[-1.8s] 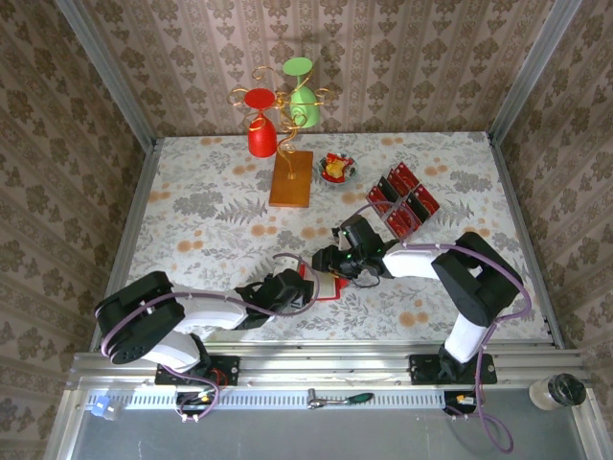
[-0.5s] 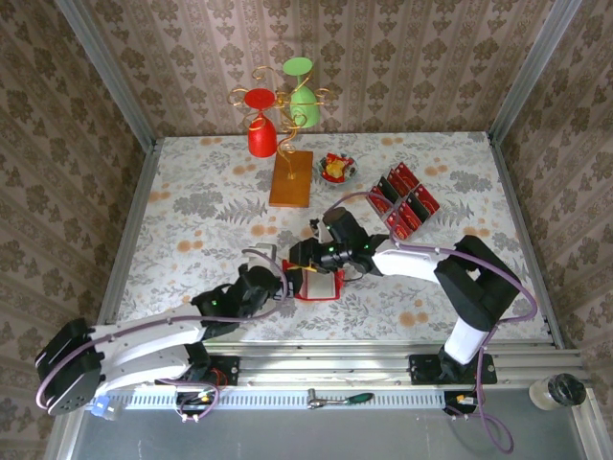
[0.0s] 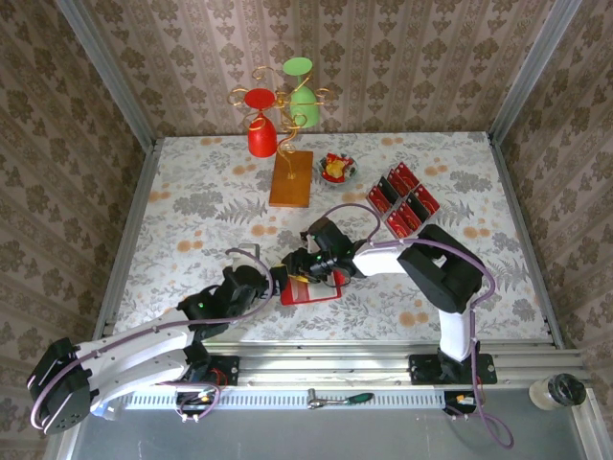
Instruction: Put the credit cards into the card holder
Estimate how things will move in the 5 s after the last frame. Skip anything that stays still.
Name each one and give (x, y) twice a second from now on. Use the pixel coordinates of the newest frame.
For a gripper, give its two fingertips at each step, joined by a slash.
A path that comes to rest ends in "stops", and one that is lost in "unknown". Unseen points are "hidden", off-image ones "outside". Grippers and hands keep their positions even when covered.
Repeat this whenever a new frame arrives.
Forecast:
robot's left gripper: (248, 265)/(280, 266) (249, 266)/(281, 266) (252, 262)/(284, 262) (260, 258)/(293, 260) (259, 267)/(291, 270) (257, 277)/(289, 280) (260, 282)/(292, 286) (260, 276)/(293, 279) (258, 266)/(292, 269) stops
robot's right gripper: (282, 272)/(293, 276) (281, 268)/(292, 273) (296, 240)/(307, 244) (322, 256)/(334, 258) (336, 266)/(347, 267) (348, 275)/(348, 275) (355, 280)/(364, 281) (368, 221)/(386, 223) (386, 212)/(402, 211) (393, 219)/(407, 216) (396, 225)/(405, 223)

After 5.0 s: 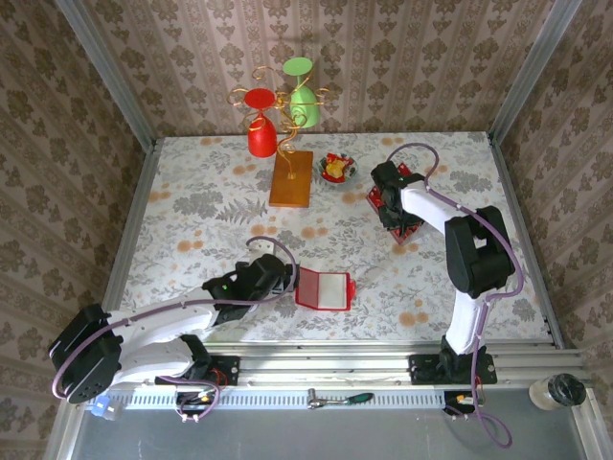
red VIP credit card: (397, 226) (393, 223) (389, 220) (388, 220) (384, 215) (365, 218) (322, 273) (319, 280) (319, 281) (319, 278) (320, 274)
robot's left gripper: (257, 264)/(291, 266) (257, 263)/(291, 266) (257, 263)/(291, 265) (257, 264)/(292, 266) (258, 265)/(292, 267) (255, 265)/(290, 268) (250, 268)/(285, 270) (249, 269)/(284, 272) (257, 269)/(291, 275) (263, 273)/(296, 281) (260, 279)/(293, 286)
robot's right gripper: (396, 225)/(405, 223) (393, 226)/(399, 225) (391, 227)/(396, 226) (391, 227)/(395, 226) (392, 221)/(392, 221) (367, 217)/(367, 217) (326, 273)/(326, 273) (322, 278)/(322, 278) (322, 281)/(322, 281) (322, 281)/(322, 281) (325, 272)/(325, 272)

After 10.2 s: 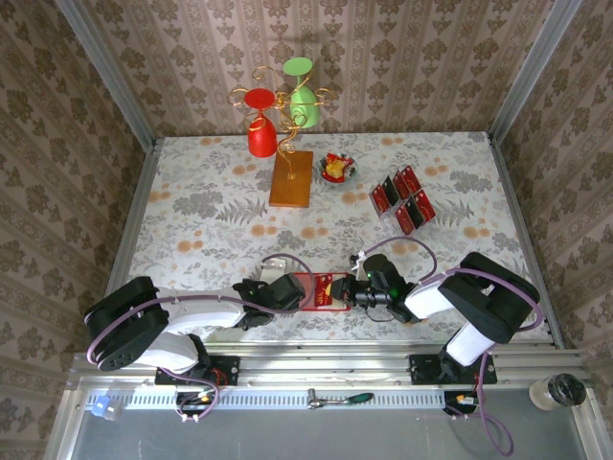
red VIP credit card: (324, 289) (324, 289) (323, 289) (324, 289) (325, 290) (324, 290) (319, 290) (313, 290) stops
robot's right gripper: (327, 291)/(327, 291) (326, 291)/(326, 291) (317, 287)/(324, 291) (314, 288)/(328, 291) (326, 291)/(335, 292) (327, 289)/(330, 290) (320, 291)/(322, 291) (316, 287)/(317, 287) (320, 287)/(321, 287) (316, 288)/(316, 288) (315, 287)/(315, 287)

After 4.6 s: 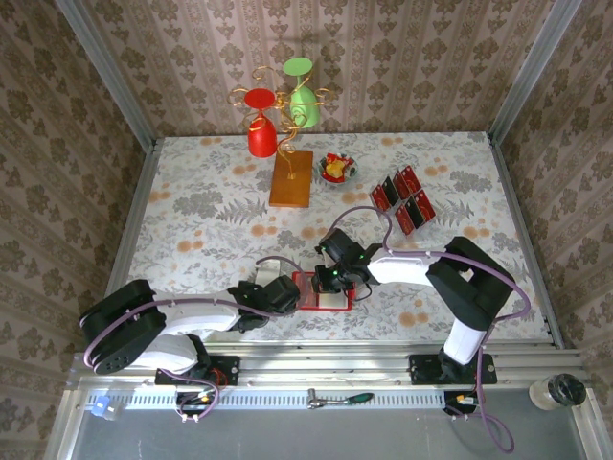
robot's left gripper: (254, 285)/(287, 288) (253, 284)/(287, 288) (253, 284)/(286, 288) (253, 284)/(287, 288) (247, 283)/(281, 285) (243, 283)/(277, 284) (249, 275)/(283, 277) (263, 265)/(298, 268) stops
robot's right gripper: (315, 288)/(315, 288) (316, 284)/(316, 284) (319, 287)/(319, 287) (316, 287)/(316, 287) (317, 285)/(317, 285) (318, 287)/(318, 287) (320, 283)/(320, 283) (339, 279)/(350, 278) (348, 289)/(360, 289) (350, 284)/(350, 284) (354, 282)/(354, 282)

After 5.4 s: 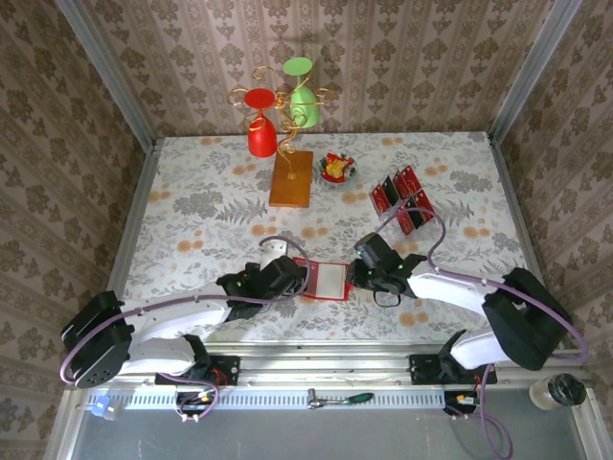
robot's left gripper: (265, 266)/(300, 269) (278, 264)/(312, 269) (287, 265)/(320, 271) (291, 268)/(324, 275) (290, 274)/(320, 281) (291, 276)/(318, 282) (290, 276)/(317, 282) (290, 276)/(317, 282) (286, 276)/(315, 282) (280, 265)/(311, 270) (265, 264)/(297, 267)
robot's right gripper: (351, 274)/(360, 277) (337, 263)/(338, 264) (339, 265)/(339, 265) (332, 266)/(332, 266) (331, 266)/(331, 266) (327, 259)/(338, 262) (326, 265)/(338, 268) (324, 264)/(334, 267) (323, 267)/(330, 269) (315, 264)/(325, 268) (299, 256)/(310, 261)

